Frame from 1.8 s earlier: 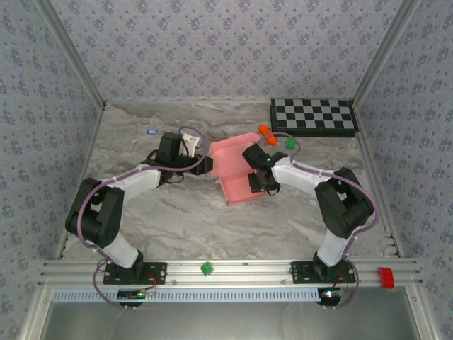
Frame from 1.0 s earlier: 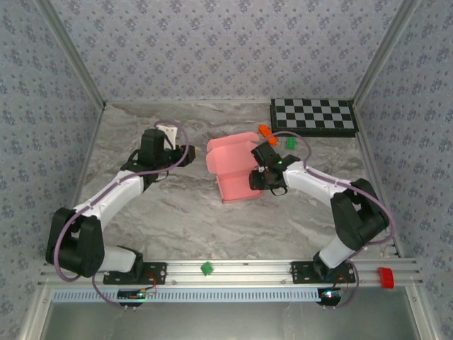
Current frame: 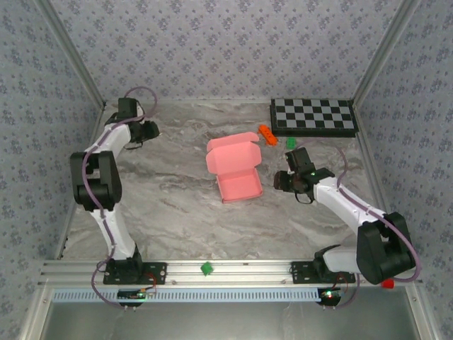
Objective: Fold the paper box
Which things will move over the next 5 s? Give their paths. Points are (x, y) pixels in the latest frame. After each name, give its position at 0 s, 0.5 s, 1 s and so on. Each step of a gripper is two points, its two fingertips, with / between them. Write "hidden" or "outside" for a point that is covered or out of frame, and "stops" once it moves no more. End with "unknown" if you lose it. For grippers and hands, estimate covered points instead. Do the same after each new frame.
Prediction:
small blue key tag: (152, 132) (152, 132) (152, 132) (152, 132) (152, 132) (154, 136) (163, 147) (185, 155) (217, 170) (240, 177) (242, 178)
robot's left gripper: (146, 136)/(154, 133) (148, 131)/(153, 128) (151, 131)/(156, 128) (152, 133)/(156, 131) (154, 132)/(155, 132) (154, 137)/(154, 137) (150, 141)/(150, 141) (181, 151)/(181, 151) (215, 166)/(215, 166) (235, 171)/(235, 171) (246, 179)/(246, 179)
robot's right gripper: (279, 182)/(290, 183) (278, 181)/(289, 183) (278, 181)/(289, 183) (278, 181)/(290, 183) (278, 183)/(289, 184) (279, 186)/(290, 187) (276, 188)/(285, 189) (268, 193)/(275, 194) stops

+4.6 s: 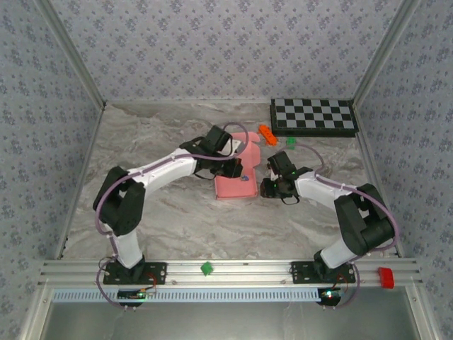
small blue key tag: (244, 178) (242, 178) (239, 179) (237, 180) (235, 184) stops
robot's left gripper: (240, 173)/(240, 173) (245, 179)/(245, 179) (236, 181)/(236, 181) (229, 180)/(229, 180) (229, 180)/(232, 181) (225, 175)/(231, 177) (208, 161)/(218, 164) (197, 150)/(209, 151) (203, 148)/(213, 148) (206, 150)/(214, 149) (208, 149)/(214, 149)
robot's right gripper: (264, 192)/(272, 192) (265, 192)/(272, 192) (265, 192)/(272, 192) (265, 192)/(272, 192) (265, 192)/(272, 192) (266, 189)/(274, 189) (269, 170)/(277, 170) (263, 148)/(273, 148) (257, 147)/(266, 147) (255, 148)/(262, 148) (254, 147)/(260, 147)

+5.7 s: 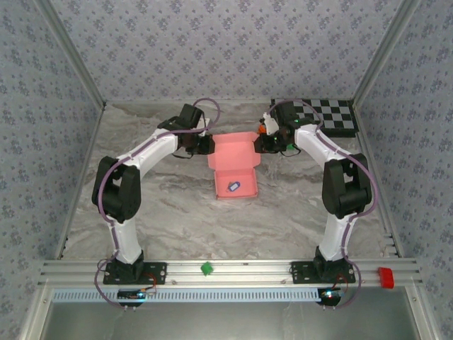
pink paper box: (235, 164) (234, 159) (230, 152) (226, 149) (226, 150) (225, 153) (225, 153) (225, 154) (224, 153) (225, 154) (226, 157)
small blue key tag: (234, 186) (231, 180) (228, 171) (229, 168) (228, 160) stops
robot's left gripper: (209, 150)/(212, 150) (211, 143)/(211, 143) (208, 133)/(208, 133) (206, 134)/(206, 134) (205, 139)/(206, 140) (204, 140)/(206, 140) (202, 141)/(207, 141) (199, 140)/(205, 140) (200, 142)/(202, 142) (202, 143)/(203, 144) (204, 146)/(207, 146)
robot's right gripper: (256, 150)/(259, 150) (256, 146)/(256, 146) (253, 141)/(253, 141) (249, 140)/(249, 140) (246, 141)/(247, 140) (244, 141)/(246, 140) (244, 141)/(247, 140) (244, 141)/(247, 140) (244, 142)/(246, 141) (243, 145)/(244, 145) (245, 148)/(246, 148)

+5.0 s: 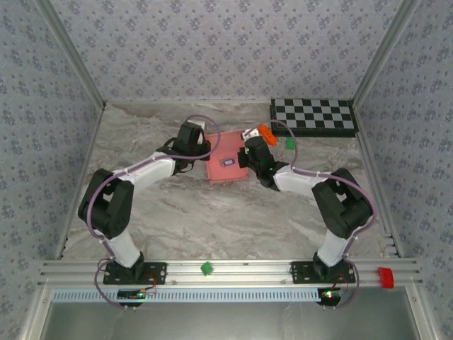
pink paper box: (226, 157) (226, 159) (225, 161) (224, 161) (224, 163) (224, 164) (224, 167) stops
robot's left gripper: (204, 146)/(207, 146) (204, 148)/(208, 148) (200, 151)/(204, 151) (202, 152)/(202, 152) (203, 153)/(204, 153) (203, 155)/(204, 155) (203, 160)/(205, 160) (203, 163)/(205, 163) stops
robot's right gripper: (244, 148)/(246, 148) (245, 151)/(245, 150) (245, 152)/(245, 152) (244, 153)/(245, 153) (244, 155)/(245, 155) (244, 157)/(245, 157) (245, 161)/(245, 161) stops

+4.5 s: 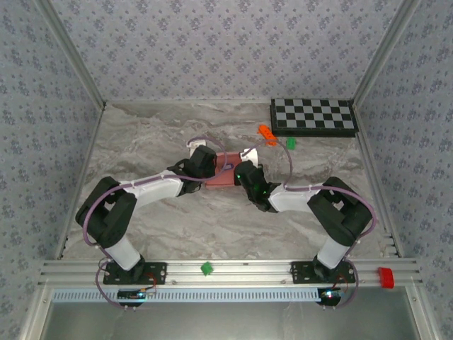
robot's left gripper: (204, 163)/(205, 163) (204, 164)/(205, 163) (204, 164)/(204, 164) (202, 167)/(204, 167) (201, 170)/(204, 170) (199, 170)/(203, 170) (193, 173)/(202, 172) (171, 173)/(182, 171) (177, 140)/(188, 137) (196, 152)/(206, 150) (198, 158)/(207, 156)
robot's right gripper: (244, 164)/(244, 164) (244, 164)/(244, 164) (244, 165)/(244, 165) (243, 167)/(244, 167) (242, 170)/(245, 170) (244, 172)/(248, 171) (251, 176)/(257, 175) (268, 170)/(274, 170) (255, 139)/(263, 139) (239, 153)/(247, 153) (237, 157)/(244, 157)

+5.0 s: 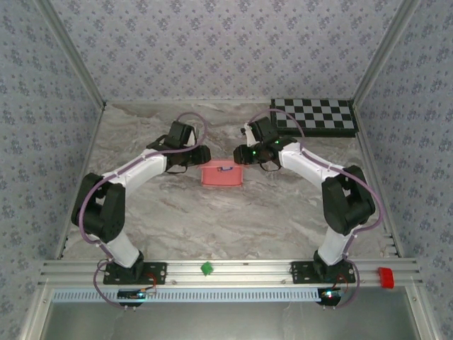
pink paper box: (222, 172) (223, 173) (224, 174) (226, 173) (227, 174) (226, 174) (226, 174) (226, 176) (232, 179) stops
robot's left gripper: (198, 158)/(207, 156) (198, 166)/(208, 164) (202, 171)/(210, 169) (203, 175)/(210, 173) (205, 183)/(215, 181) (192, 160)/(207, 160) (205, 162)/(218, 164) (207, 171)/(218, 171) (211, 180)/(222, 178) (212, 179)/(223, 177) (210, 179)/(218, 177)
robot's right gripper: (237, 157)/(244, 157) (237, 165)/(244, 164) (238, 171)/(245, 171) (236, 166)/(242, 165) (235, 161)/(244, 159) (256, 161)/(266, 161) (269, 182)/(279, 184) (266, 183)/(276, 185) (254, 182)/(265, 185) (245, 180)/(256, 184) (241, 179)/(250, 183)

